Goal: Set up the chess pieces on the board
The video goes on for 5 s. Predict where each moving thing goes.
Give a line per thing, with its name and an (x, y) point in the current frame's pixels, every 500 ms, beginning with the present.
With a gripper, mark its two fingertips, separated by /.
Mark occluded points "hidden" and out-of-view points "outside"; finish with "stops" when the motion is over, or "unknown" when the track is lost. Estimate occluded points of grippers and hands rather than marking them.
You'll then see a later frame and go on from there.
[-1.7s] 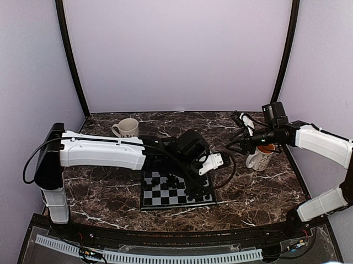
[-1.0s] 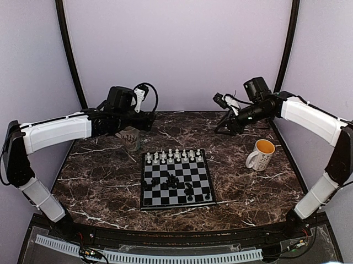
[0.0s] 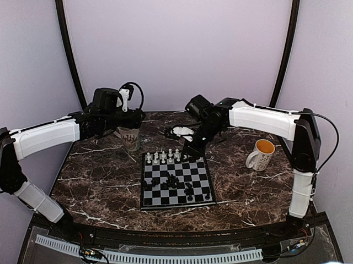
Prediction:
black chess piece: (189, 185) (189, 185) (189, 185) (189, 185) (189, 184) (194, 176) (202, 161) stops
left gripper: (140, 127)/(145, 116) (140, 127)/(145, 116) (140, 127)/(145, 116) (140, 127)/(145, 116) (141, 127)/(146, 116) (142, 128)/(147, 118) (161, 137)/(163, 132) (179, 154)/(181, 148) (191, 160)/(193, 155) (198, 160)/(199, 156) (201, 160)/(201, 157)
right gripper: (184, 157)/(192, 160) (184, 172)/(192, 174) (185, 180)/(192, 182) (186, 182)/(191, 184) (187, 183)/(190, 184) (192, 175)/(195, 176) (200, 160)/(203, 162) stops

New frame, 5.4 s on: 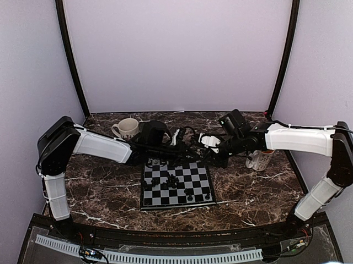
black chess piece: (202, 160) (198, 154) (205, 180) (202, 189) (199, 196) stops
left gripper: (201, 160)/(201, 157) (197, 155)/(198, 153) (203, 181)/(206, 179) (200, 189)/(203, 188) (197, 196)/(201, 195) (197, 198)/(201, 196) (197, 198)/(203, 196) (188, 192)/(196, 190) (184, 190)/(192, 188) stops
right gripper: (201, 160)/(206, 163) (214, 147)/(222, 151) (219, 144)/(227, 149) (219, 145)/(226, 149) (218, 146)/(226, 150) (218, 146)/(226, 150) stops

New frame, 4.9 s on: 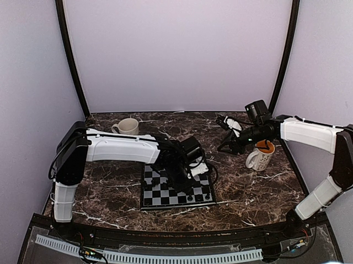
black pawn: (189, 191) (189, 191) (194, 188) (201, 185) (205, 189) stops
left gripper: (185, 193)/(191, 191) (187, 192)/(190, 190) (193, 188)/(196, 186) (200, 185)/(203, 184) (204, 189)/(207, 187) (199, 186)/(203, 183) (185, 172)/(191, 167) (170, 159)/(178, 150) (153, 143)/(161, 132) (131, 121)/(135, 108) (121, 114)/(126, 102)
right gripper: (217, 148)/(226, 152) (217, 148)/(226, 152) (218, 148)/(226, 152) (219, 148)/(227, 152) (220, 148)/(227, 152) (219, 146)/(227, 149) (219, 137)/(228, 141) (219, 128)/(228, 133) (209, 129)/(219, 133) (176, 154)/(185, 157) (151, 173)/(160, 176)

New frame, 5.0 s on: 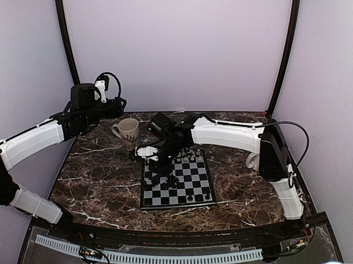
tall black chess piece: (146, 185) (146, 185) (146, 185) (145, 180) (152, 178) (171, 189) (179, 194) (180, 196) stops
left gripper: (121, 114)/(126, 102) (122, 115)/(127, 103) (123, 116)/(127, 103) (124, 117)/(129, 104) (126, 119)/(131, 107) (128, 121)/(133, 110) (129, 123)/(135, 112) stops
right gripper: (152, 173)/(161, 175) (146, 183)/(153, 184) (144, 185)/(149, 186) (143, 180)/(146, 181) (150, 177)/(154, 179) (169, 188)/(173, 190) (177, 193)/(181, 195) (178, 195)/(182, 196) stops

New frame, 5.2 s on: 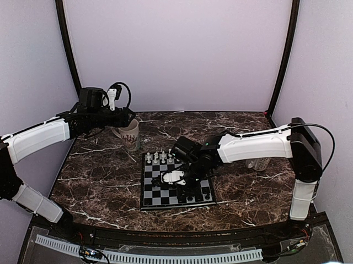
black pawn: hidden hidden hidden (177, 180) (177, 180) (178, 180) (181, 178) (190, 179) (197, 187) stops
left gripper: (129, 125)/(136, 114) (129, 126)/(136, 115) (130, 127)/(136, 116) (130, 127)/(136, 116) (130, 127)/(136, 116) (130, 127)/(136, 116) (131, 128)/(137, 117) (146, 141)/(155, 133) (143, 159)/(153, 152) (143, 164)/(152, 157) (143, 164)/(153, 158)
right gripper: (179, 195)/(183, 196) (180, 196)/(185, 197) (179, 189)/(186, 191) (178, 169)/(185, 171) (175, 176)/(181, 177) (176, 178)/(179, 179) (180, 176)/(183, 177) (189, 177)/(192, 178) (196, 184)/(199, 186) stops

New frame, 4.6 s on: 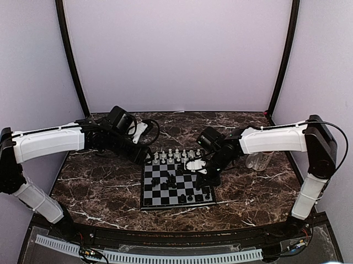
left gripper: (143, 164)/(153, 157) (143, 164)/(153, 158) (144, 165)/(153, 158) (148, 170)/(158, 165) (161, 182)/(170, 179) (164, 187)/(173, 184) (164, 188)/(171, 185) (165, 188)/(170, 186) (164, 188)/(168, 186) (157, 189)/(164, 183) (167, 184)/(172, 178)
right gripper: (196, 185)/(199, 186) (196, 188)/(199, 189) (195, 187)/(200, 188) (200, 167)/(206, 170) (210, 162)/(217, 165) (213, 162)/(220, 165) (213, 162)/(220, 165) (213, 162)/(220, 165) (213, 162)/(220, 165) (211, 133)/(226, 140) (189, 149)/(198, 153)

